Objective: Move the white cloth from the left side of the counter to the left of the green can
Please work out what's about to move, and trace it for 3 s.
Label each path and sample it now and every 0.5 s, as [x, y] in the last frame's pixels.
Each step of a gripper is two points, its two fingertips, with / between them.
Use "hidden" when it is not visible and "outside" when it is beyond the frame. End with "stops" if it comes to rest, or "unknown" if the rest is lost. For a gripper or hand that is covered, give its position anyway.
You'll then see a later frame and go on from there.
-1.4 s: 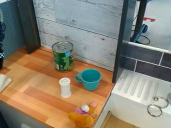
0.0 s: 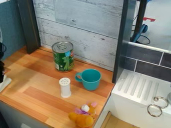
white cloth: [0, 84] [0, 83] [6, 77] [16, 73] [25, 69] [28, 67] [28, 67]
black robot gripper: outside outside [6, 85]/[0, 79] [16, 80]/[8, 74] [26, 75]/[17, 69] [26, 71]/[15, 65] [17, 75]/[4, 68]

